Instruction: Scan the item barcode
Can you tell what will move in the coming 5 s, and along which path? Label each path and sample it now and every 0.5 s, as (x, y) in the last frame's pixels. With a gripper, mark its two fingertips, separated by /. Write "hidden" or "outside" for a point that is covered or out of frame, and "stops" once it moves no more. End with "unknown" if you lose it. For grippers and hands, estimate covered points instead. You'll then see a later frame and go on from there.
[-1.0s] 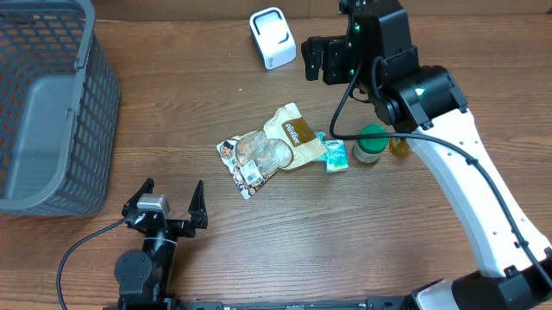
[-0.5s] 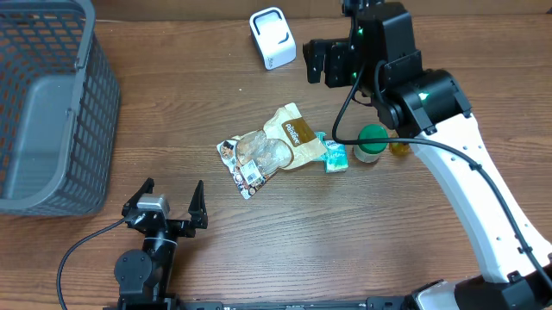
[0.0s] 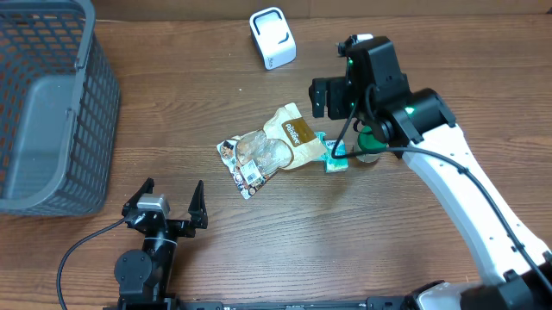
robot's right gripper: (314, 93)/(360, 87) (325, 88)/(373, 82) (340, 126)/(388, 119) (365, 167)/(413, 159) (374, 164)/(419, 152) (385, 177)/(434, 155) (375, 181)/(420, 161) (368, 185)/(409, 171) (373, 183)/(415, 170) stops

